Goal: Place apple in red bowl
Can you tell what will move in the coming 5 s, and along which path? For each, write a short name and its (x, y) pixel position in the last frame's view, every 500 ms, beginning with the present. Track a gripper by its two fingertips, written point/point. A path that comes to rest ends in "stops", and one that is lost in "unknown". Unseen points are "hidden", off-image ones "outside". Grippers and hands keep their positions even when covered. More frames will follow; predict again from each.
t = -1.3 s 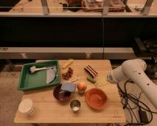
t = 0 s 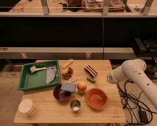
red-yellow apple: (82, 86) (82, 86) (82, 86) (82, 86) (82, 86) (82, 86) (82, 86) (83, 86) (84, 85) (90, 82) (95, 83)
translucent green cup: (82, 90) (82, 90) (82, 90) (82, 90) (82, 90) (82, 90) (82, 90) (83, 90) (84, 89) (87, 86) (89, 84)
blue sponge: (68, 87) (68, 87) (68, 87) (68, 87) (68, 87) (68, 87) (68, 87) (66, 89) (64, 92) stops
robot's right gripper: (108, 81)/(96, 87) (108, 81)/(96, 87) (108, 80)/(94, 84) (102, 78)/(87, 83) (97, 80)/(82, 85) (93, 82)/(78, 87) (91, 82)/(77, 88) (88, 84)/(79, 88) (87, 84)/(81, 87) (89, 81)/(83, 83) (96, 82)/(90, 85)

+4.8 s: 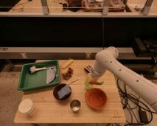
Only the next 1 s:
red-yellow apple: (93, 80) (98, 87) (98, 92)
robot's right gripper: (94, 80)/(88, 82) (98, 89)/(92, 91) (102, 92)/(91, 96)

